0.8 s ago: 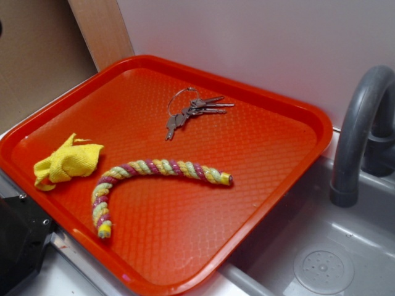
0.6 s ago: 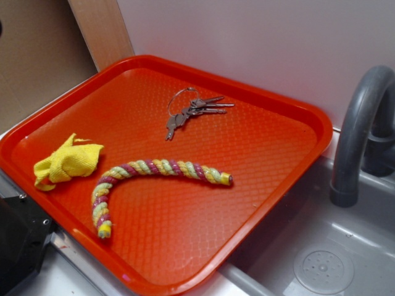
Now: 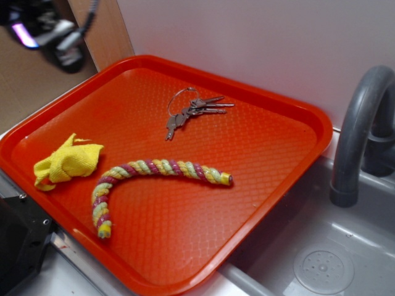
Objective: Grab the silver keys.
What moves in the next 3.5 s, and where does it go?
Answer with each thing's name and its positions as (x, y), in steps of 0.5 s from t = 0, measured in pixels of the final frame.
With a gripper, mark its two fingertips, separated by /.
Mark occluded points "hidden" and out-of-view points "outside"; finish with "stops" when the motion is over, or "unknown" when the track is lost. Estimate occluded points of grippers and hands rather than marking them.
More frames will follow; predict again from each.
silver keys on ring: (191, 112) (191, 112) (191, 112) (191, 112) (191, 112) (182, 103) (140, 60) (98, 16)
robot's right gripper: (59, 43)/(88, 57) (148, 49)/(180, 64) (182, 61)/(212, 77) (188, 75)/(218, 94) (194, 88)/(213, 100) (200, 91)/(209, 97) (155, 57)/(164, 60) outside

